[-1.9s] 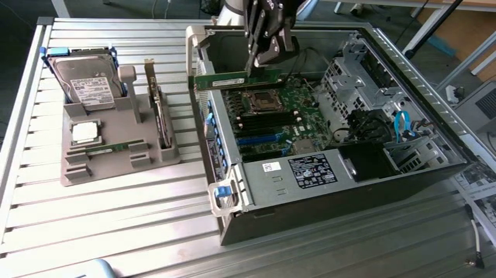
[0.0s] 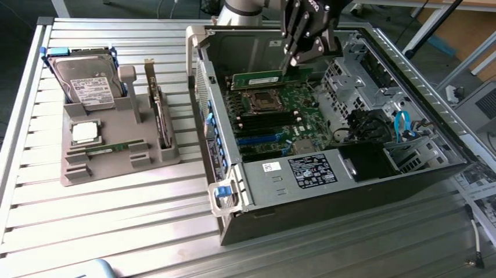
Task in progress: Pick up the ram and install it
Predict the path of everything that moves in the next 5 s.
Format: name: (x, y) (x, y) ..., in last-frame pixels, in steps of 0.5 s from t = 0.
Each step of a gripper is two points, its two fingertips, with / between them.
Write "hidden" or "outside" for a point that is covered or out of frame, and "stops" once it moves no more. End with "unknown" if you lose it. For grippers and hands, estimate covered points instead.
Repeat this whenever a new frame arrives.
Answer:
green RAM stick: (272, 79) (280, 78) (287, 78) (295, 78) (302, 77) (304, 78) (306, 79) (307, 80) (309, 81) (308, 83) (307, 85)
black two-finger gripper: (288, 76)/(287, 73) (295, 75)/(294, 72) (303, 75)/(302, 72) (310, 75)/(309, 71) (318, 74)/(317, 71) (319, 75)/(319, 72) (321, 76)/(320, 73) (323, 77)/(322, 74) (324, 78)/(324, 75) (323, 80)/(323, 77) (322, 83)/(321, 80)

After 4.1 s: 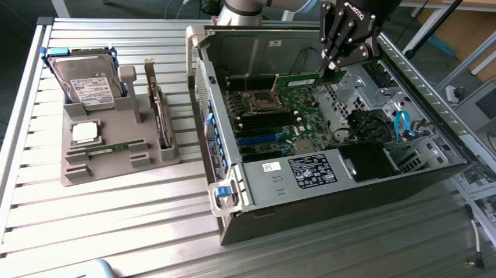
green RAM stick: (309, 81) (308, 83) (306, 86) (305, 88) (303, 90) (303, 90) (302, 88) (302, 87) (300, 86) (299, 83) (297, 81)
black two-finger gripper: (325, 78)/(324, 75) (323, 81)/(322, 77) (321, 83)/(321, 80) (320, 86)/(319, 83) (318, 88)/(317, 85) (317, 88)/(317, 85) (317, 87)/(316, 84) (316, 86)/(316, 83) (315, 84)/(314, 81) (314, 81)/(313, 78) (312, 79)/(311, 76)

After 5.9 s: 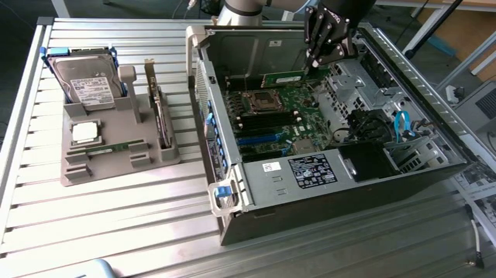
green RAM stick: (295, 78) (295, 79) (295, 80) (295, 80) (294, 81) (293, 82) (292, 82) (291, 85) (290, 88) (288, 91) (287, 95)
black two-finger gripper: (310, 76)/(309, 73) (309, 77)/(309, 74) (309, 78)/(308, 75) (309, 78)/(308, 75) (309, 79)/(308, 76) (308, 80)/(307, 77) (307, 81)/(306, 78) (306, 83)/(305, 80) (304, 86)/(303, 83) (302, 90)/(301, 87) (301, 93)/(300, 90)

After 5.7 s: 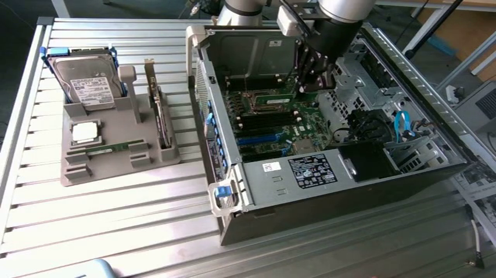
green RAM stick: (285, 100) (283, 104) (281, 108) (281, 110) (280, 111) stops
black two-finger gripper: (298, 98)/(298, 95) (296, 102)/(295, 99) (294, 106)/(294, 103) (293, 109)/(292, 106) (292, 110)/(292, 107) stops

